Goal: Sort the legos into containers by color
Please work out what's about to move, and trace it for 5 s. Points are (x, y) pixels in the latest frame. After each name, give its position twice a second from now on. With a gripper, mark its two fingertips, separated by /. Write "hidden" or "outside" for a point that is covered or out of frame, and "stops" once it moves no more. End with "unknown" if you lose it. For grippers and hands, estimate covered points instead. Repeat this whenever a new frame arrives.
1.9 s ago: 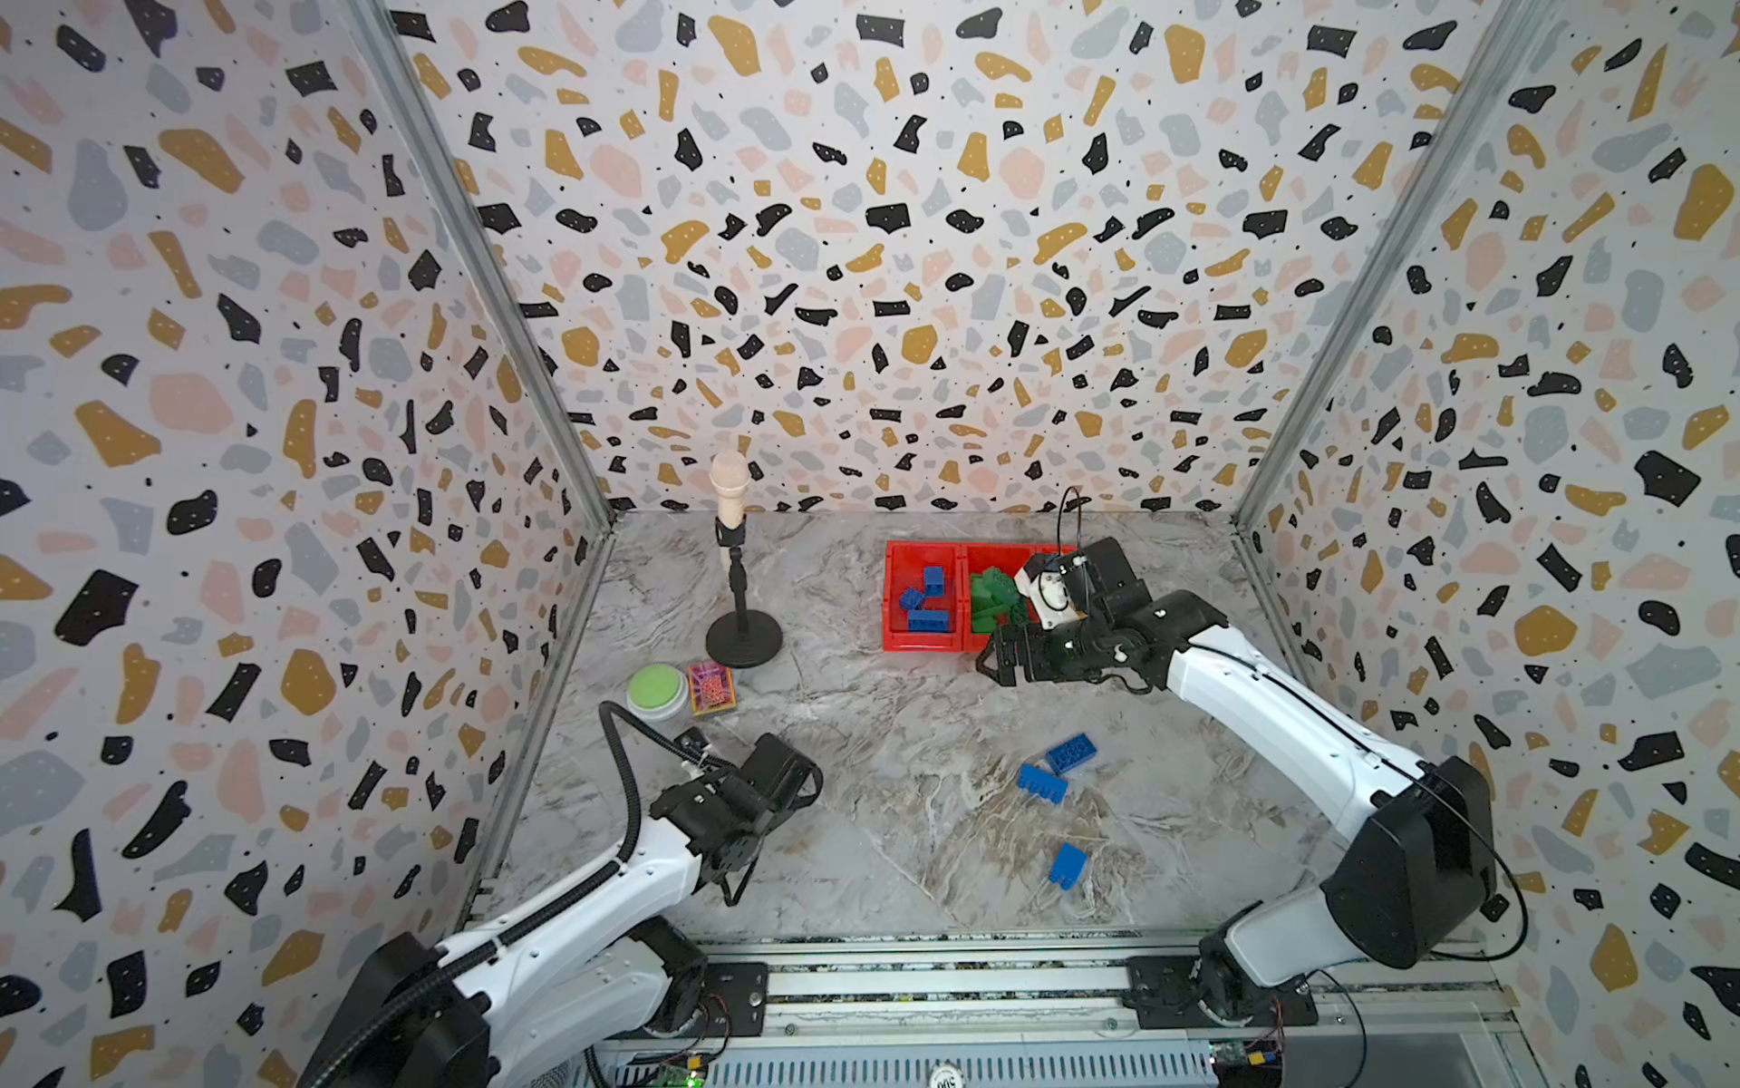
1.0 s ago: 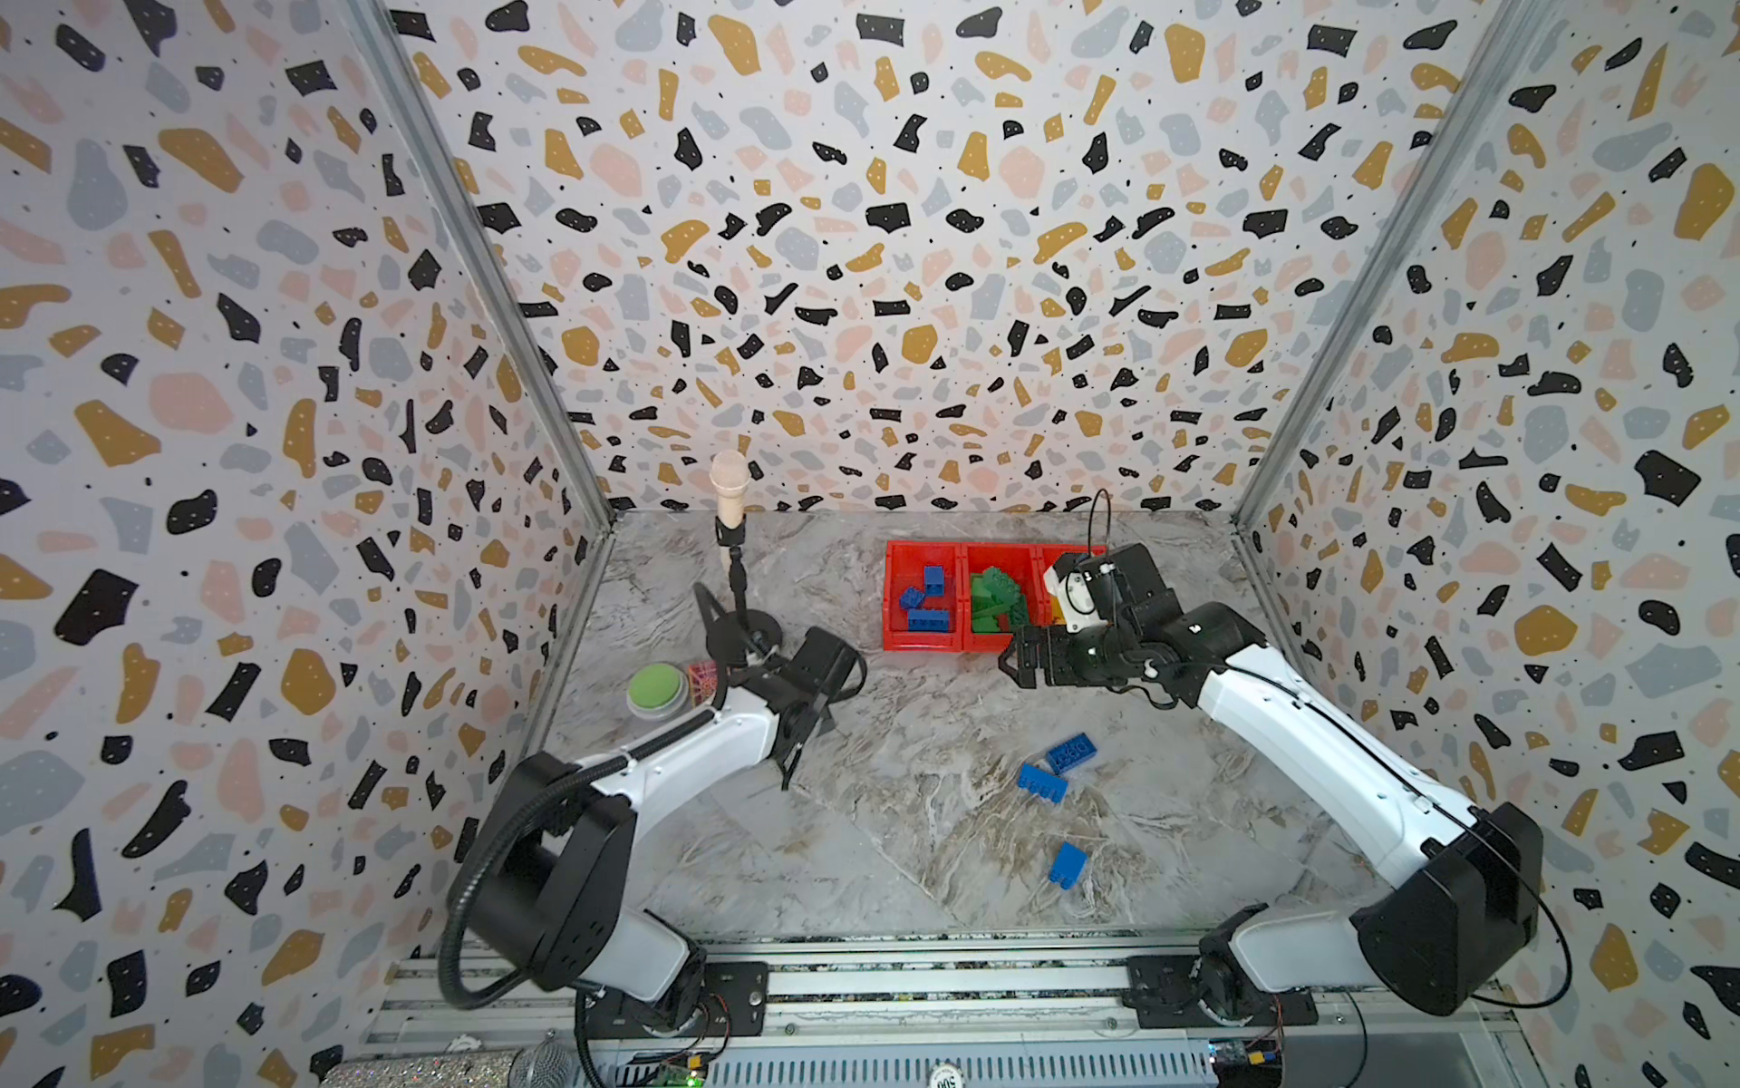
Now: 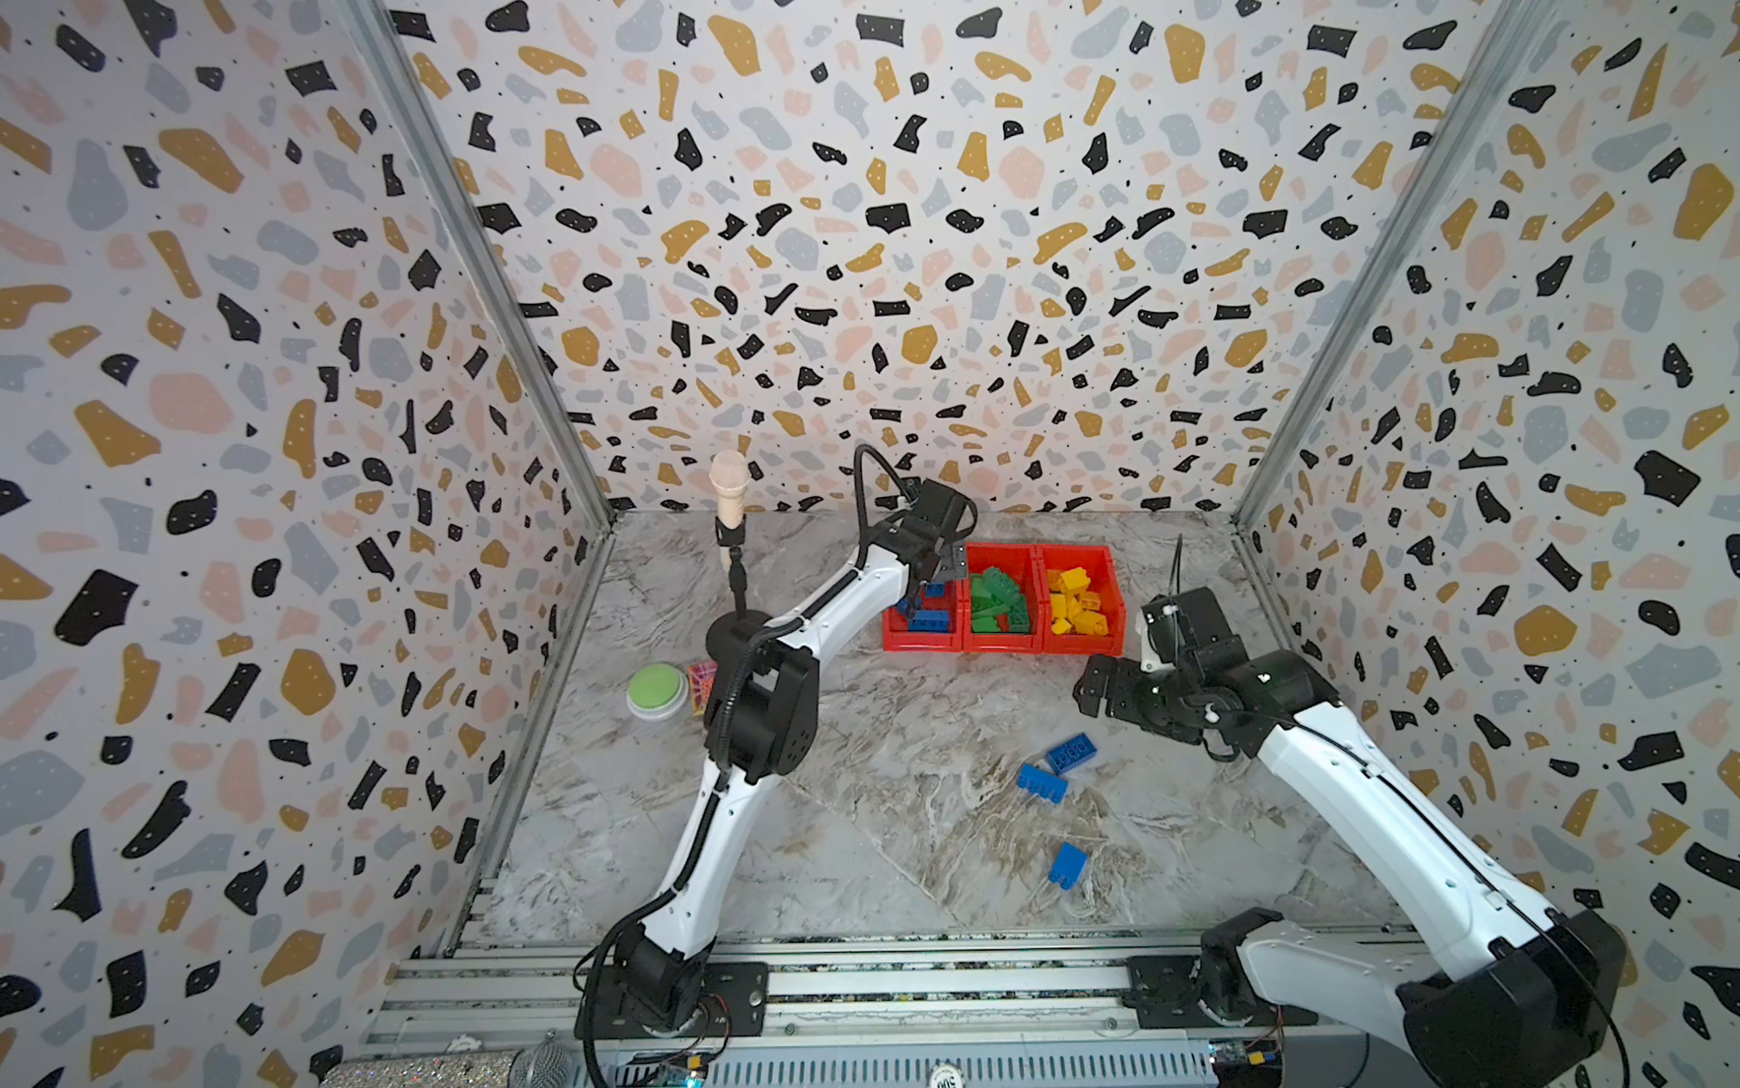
long blue lego brick: (1071, 751) (1071, 751) (1061, 746) (1025, 695) (966, 601) (927, 580) (905, 590) stops
long blue lego brick: (1041, 781) (1041, 781) (1041, 781) (1041, 781) (1041, 781) (1041, 781) (1041, 781) hidden (1039, 783) (1030, 780) (986, 706)
left gripper: (916, 577)/(952, 582) (877, 617)/(904, 638) (847, 639)/(870, 670) (824, 637)/(851, 666) (791, 639)/(822, 664) (778, 647)/(812, 662) (778, 664)/(816, 664) (799, 710)/(841, 710) (808, 708)/(849, 708) (801, 692)/(842, 692) (781, 687)/(822, 687)
right gripper: (1077, 702)/(1087, 672) (1073, 743)/(1065, 713) (1066, 757)/(1047, 733) (1035, 697)/(1018, 681) (973, 600)/(961, 582) (956, 610)/(952, 587) (973, 675)/(979, 645) (1010, 764)/(1002, 736) (1033, 796)/(1015, 771) (1034, 789)/(1007, 766) (986, 704)/(962, 682)

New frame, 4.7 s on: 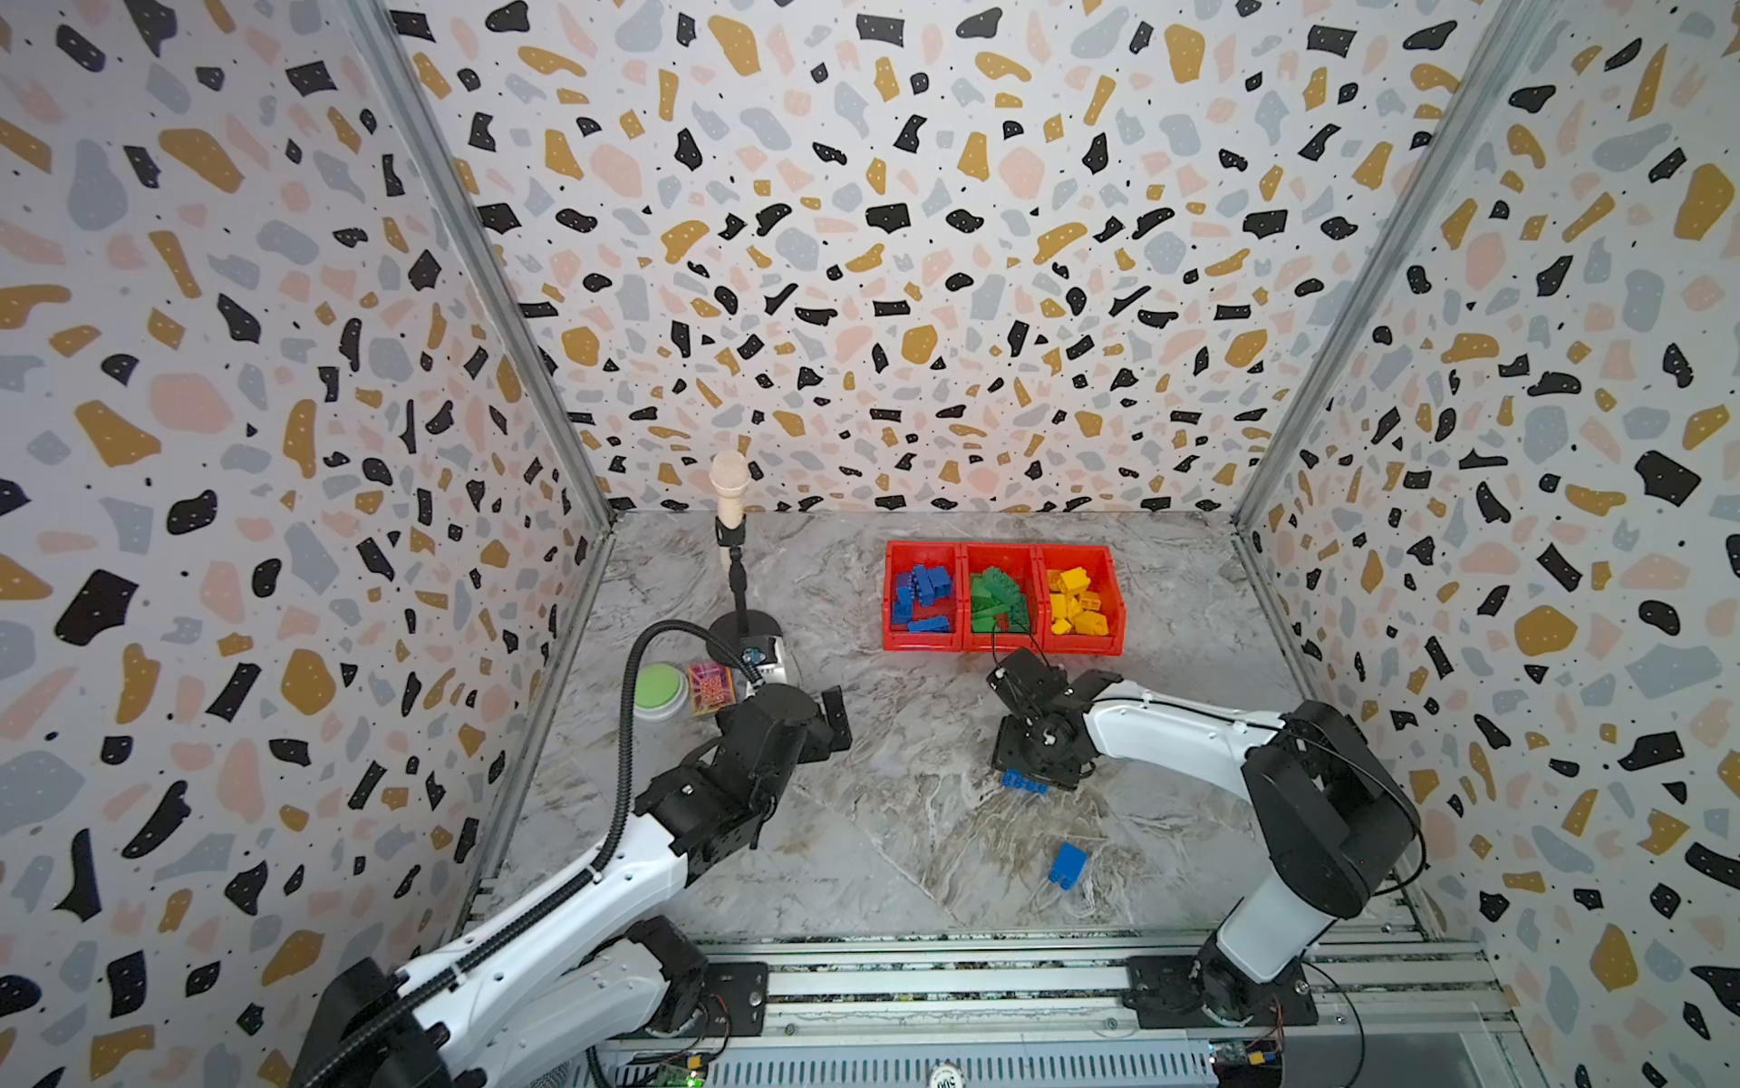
long blue lego brick: (1025, 778) (960, 657) (922, 595) (922, 609) stops
small blue lego brick: (1066, 865) (1066, 865) (1066, 865) (1066, 865) hidden hidden hidden hidden (931, 595) (914, 573) (911, 568)
left gripper: (797, 691)/(837, 691) (771, 684)/(812, 684) (768, 681)/(809, 681) (807, 723)/(851, 720) (835, 791)/(883, 782) (813, 783)/(859, 775) (795, 771)/(844, 763) (772, 752)/(821, 740) (748, 728)/(797, 716) (720, 697)/(769, 691) (692, 693)/(744, 687)
right gripper: (1030, 786)/(1000, 764) (956, 650)/(936, 627) (931, 603)/(925, 578) (997, 748)/(995, 721) (1055, 889)/(1042, 863) (1058, 887)/(1047, 865) (1030, 834)/(1020, 815) (976, 695)/(967, 676) (937, 602)/(929, 581) (922, 576)/(914, 550) (1025, 685)/(1012, 642)

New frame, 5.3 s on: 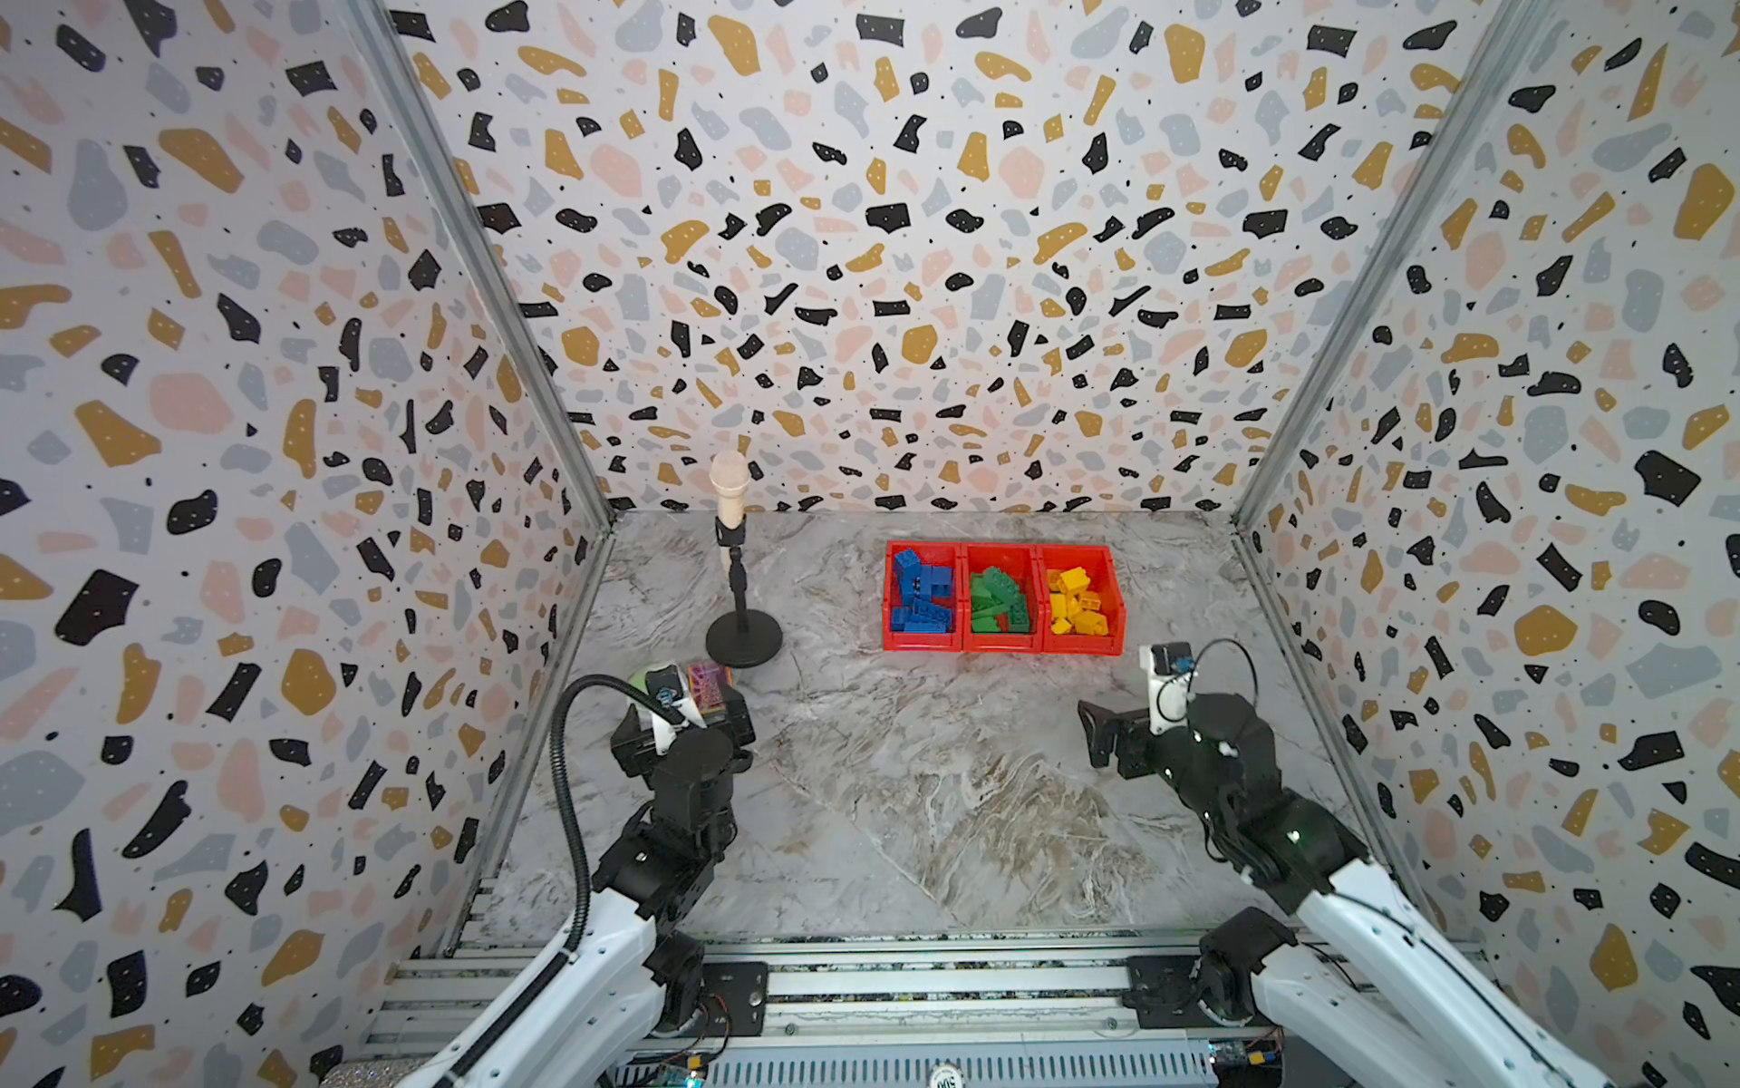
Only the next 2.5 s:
right gripper: (1096, 762)/(1079, 707) (1132, 751)/(1131, 694) (1126, 734)/(1123, 680) (1116, 730)/(1111, 675) stops

